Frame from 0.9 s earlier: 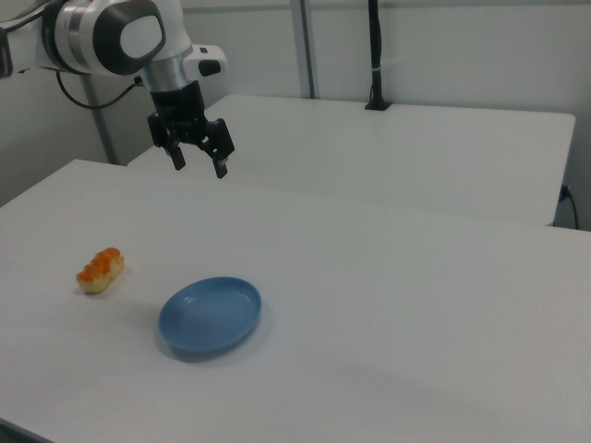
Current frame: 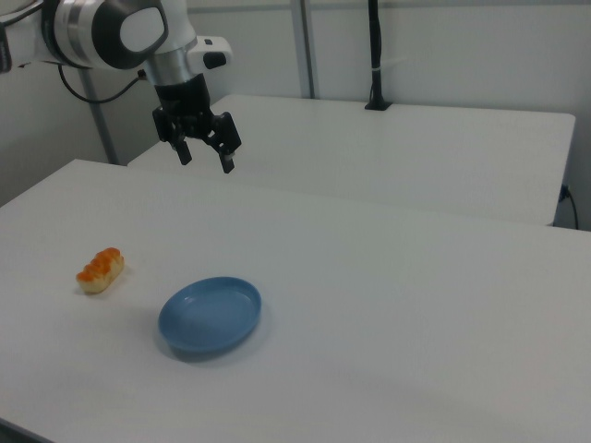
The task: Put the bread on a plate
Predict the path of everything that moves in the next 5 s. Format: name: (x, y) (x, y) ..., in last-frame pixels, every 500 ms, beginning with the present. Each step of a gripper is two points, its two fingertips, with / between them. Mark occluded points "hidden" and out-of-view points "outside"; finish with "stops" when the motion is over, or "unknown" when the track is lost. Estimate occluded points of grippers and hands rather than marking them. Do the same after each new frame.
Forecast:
orange-topped bread: (101, 270) (101, 270) (101, 270) (101, 270) (101, 270) (101, 270) (101, 270) (102, 268) (107, 257) (112, 247) (150, 253)
gripper: (229, 171)/(190, 164) (227, 172)/(189, 166) (207, 186)/(168, 181) (168, 202)/(130, 198) (144, 223)/(108, 220) (121, 246)/(87, 244) (114, 264)/(81, 261) (116, 277)/(84, 274) (107, 278)/(97, 277) (117, 260)/(107, 259) (172, 253)/(161, 253)

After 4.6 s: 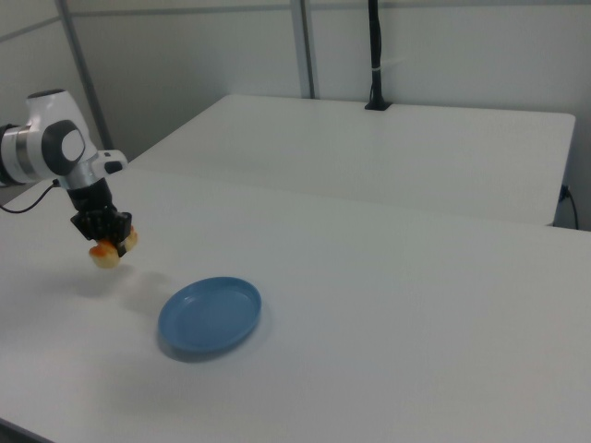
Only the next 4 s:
orange-topped bread: (114, 245) (160, 255) (207, 265) (211, 279) (213, 292) (214, 304) stops
gripper: (123, 256)/(113, 255) (185, 253)/(173, 253) (220, 276)/(206, 276) (222, 299)/(206, 299) (228, 302)/(198, 302) (232, 291)/(194, 291) (234, 223)/(196, 221) (229, 184)/(190, 180) (228, 183)/(189, 179)

